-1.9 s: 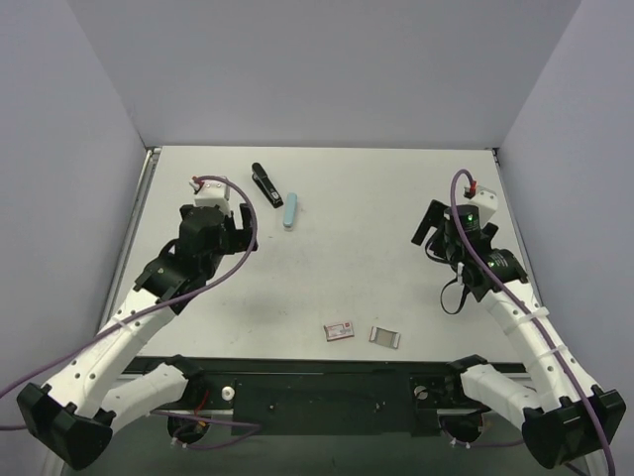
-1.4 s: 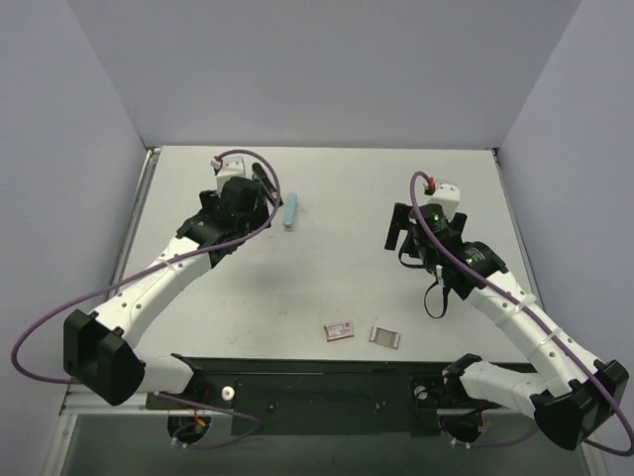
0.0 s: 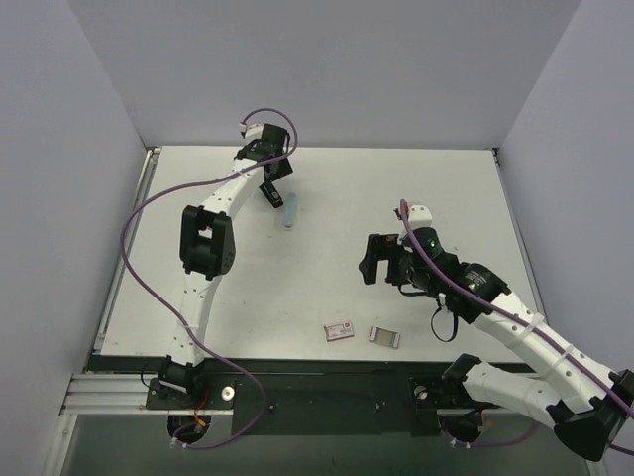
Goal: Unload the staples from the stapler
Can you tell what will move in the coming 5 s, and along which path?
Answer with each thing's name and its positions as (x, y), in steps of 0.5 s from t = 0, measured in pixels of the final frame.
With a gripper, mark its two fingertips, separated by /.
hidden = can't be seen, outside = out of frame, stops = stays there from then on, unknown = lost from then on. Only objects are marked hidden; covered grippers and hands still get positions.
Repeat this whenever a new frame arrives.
black stapler: (266, 185) (266, 185) (266, 185) (260, 187) (260, 190) (284, 212) (297, 268) (309, 306) (312, 325) (312, 331) (312, 333)
robot's left gripper: (254, 186)/(279, 175) (256, 189)/(277, 180) (260, 186)/(270, 182) (257, 187)/(263, 185) (251, 182)/(259, 180) (281, 207)/(288, 207) (289, 263)/(295, 265) (304, 304)/(307, 308) (306, 320)/(307, 327) (307, 325)/(307, 333) (306, 326)/(306, 334)
robot's right gripper: (360, 266)/(398, 262) (355, 273)/(391, 267) (350, 278)/(385, 271) (348, 280)/(383, 272) (354, 281)/(389, 274) (365, 280)/(400, 271) (361, 300)/(390, 280) (351, 312)/(368, 282) (342, 321)/(348, 287) (334, 333)/(336, 300) (336, 332)/(336, 303)

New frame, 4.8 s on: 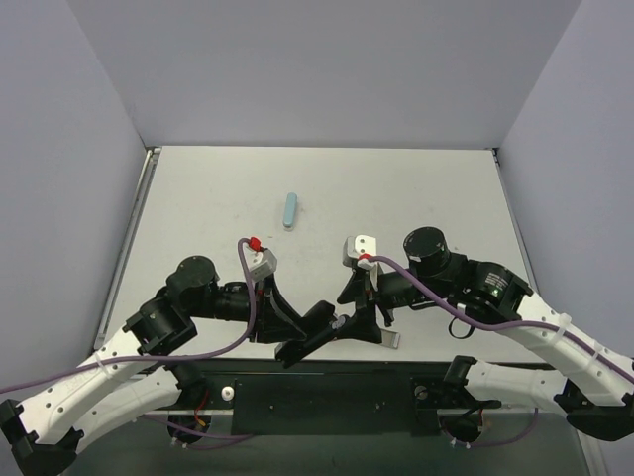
black stapler: (312, 333) (313, 333) (315, 334) (320, 335) (328, 335) (325, 336) (320, 333) (315, 331) (310, 330) stops
robot's left gripper: (306, 326)/(306, 334) (307, 327)/(307, 335) (307, 329)/(306, 338) (311, 328)/(309, 337) (315, 322)/(312, 341) (316, 317)/(312, 340) (310, 309)/(309, 334) (306, 303)/(305, 329) (312, 300)/(313, 325) stops
robot's right gripper: (336, 333)/(336, 302) (330, 332)/(330, 306) (328, 327)/(327, 316) (332, 328)/(332, 319) (338, 332)/(337, 323) (337, 331)/(336, 322) (329, 326)/(329, 318) (325, 325)/(325, 318) (319, 324)/(320, 317) stops

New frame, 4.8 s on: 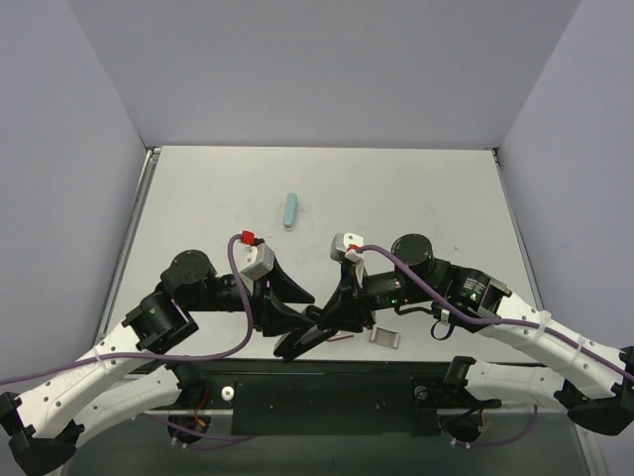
black stapler: (308, 331) (307, 332) (305, 334) (307, 340) (306, 333) (306, 324) (305, 314) (307, 306) (306, 299) (301, 292) (297, 288)
robot's left gripper: (314, 299)/(315, 321) (316, 311)/(315, 324) (314, 310)/(313, 323) (305, 308)/(305, 322) (307, 305)/(308, 318) (307, 295)/(311, 306) (307, 281)/(313, 289) (310, 273)/(317, 281) (305, 263)/(313, 269) (299, 248)/(308, 253) (296, 233)/(307, 236)
robot's right gripper: (317, 324)/(318, 317) (317, 326)/(317, 319) (318, 326)/(318, 319) (332, 338)/(332, 331) (331, 337)/(334, 317) (339, 302)/(346, 287) (323, 280)/(325, 278) (318, 278)/(320, 276) (319, 286)/(321, 285) (313, 292)/(315, 291) (299, 307)/(301, 306)

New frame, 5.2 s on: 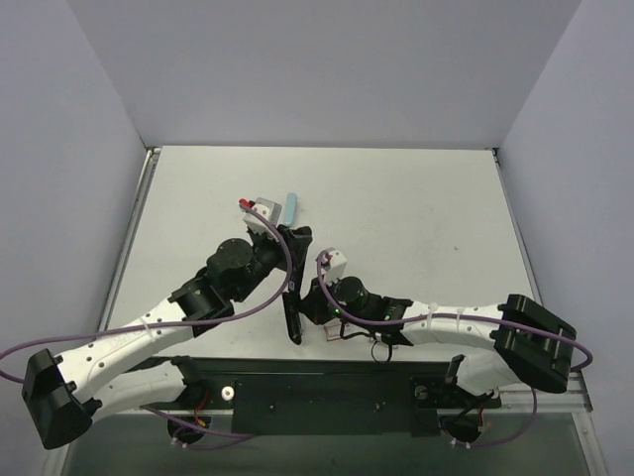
black stapler: (295, 288) (296, 282) (296, 275) (295, 270) (292, 273) (290, 277) (287, 280) (288, 286) (298, 304) (308, 323) (311, 328)
robot's left gripper: (299, 231)/(310, 235) (303, 225)/(314, 229) (295, 219)/(306, 223) (282, 224)/(292, 227) (278, 230)/(289, 233) (274, 232)/(284, 235) (266, 243)/(276, 246) (272, 256)/(281, 259) (290, 271)/(297, 278) (306, 292)/(308, 303) (314, 301)/(313, 313)
robot's right gripper: (296, 306)/(298, 305) (294, 301)/(296, 300) (300, 289)/(302, 288) (330, 277)/(332, 276) (333, 309)/(335, 308) (312, 322)/(314, 322) (322, 299)/(324, 299) (309, 274)/(312, 273) (330, 290)/(332, 288) (335, 320)/(336, 317) (320, 332)/(320, 329)

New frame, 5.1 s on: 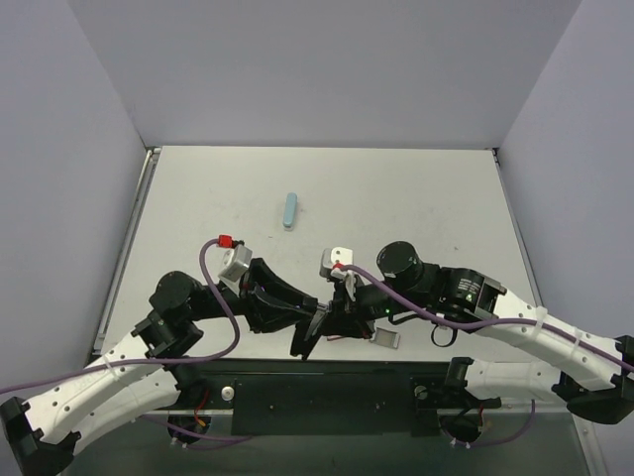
black stapler: (311, 328) (316, 333) (311, 315) (294, 279) (257, 227) (248, 221) stops
robot's left gripper: (315, 301)/(314, 314) (324, 314)/(322, 327) (315, 304)/(316, 318) (286, 246)/(296, 254) (249, 207)/(262, 210) (226, 206)/(237, 206) (239, 195)/(249, 196) (241, 198)/(250, 199) (226, 190)/(253, 192) (266, 179)/(295, 183) (280, 197)/(306, 201)
robot's right gripper: (320, 332)/(320, 329) (324, 343)/(324, 340) (340, 321)/(341, 317) (366, 294)/(369, 292) (362, 294)/(364, 293) (360, 299)/(363, 298) (360, 297)/(363, 296) (359, 298)/(362, 297) (357, 301)/(361, 300) stops

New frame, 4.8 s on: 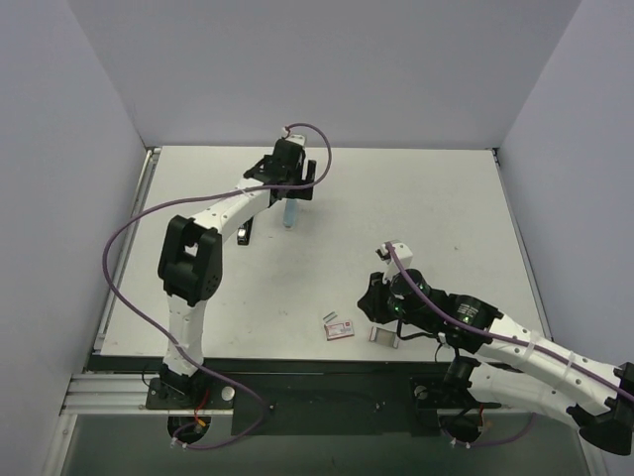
light blue stapler: (290, 211) (290, 211) (290, 211) (294, 217) (302, 233) (312, 254) (329, 306) (328, 337) (329, 350) (330, 357) (331, 359)
robot's left gripper: (278, 189)/(306, 193) (280, 203)/(306, 207) (282, 205)/(302, 208) (284, 204)/(294, 206) (288, 204)/(298, 206) (313, 244)/(322, 247) (335, 292)/(341, 300) (333, 327)/(336, 336) (336, 339)/(337, 349) (337, 346)/(337, 356) (336, 347)/(337, 358)
robot's right gripper: (359, 303)/(363, 301) (360, 304)/(365, 302) (359, 304)/(364, 303) (357, 307)/(360, 305) (357, 307)/(361, 305) (366, 295)/(377, 290) (369, 299)/(379, 291) (360, 326)/(366, 314) (346, 342)/(351, 326) (341, 348)/(346, 332) (340, 355)/(343, 342)

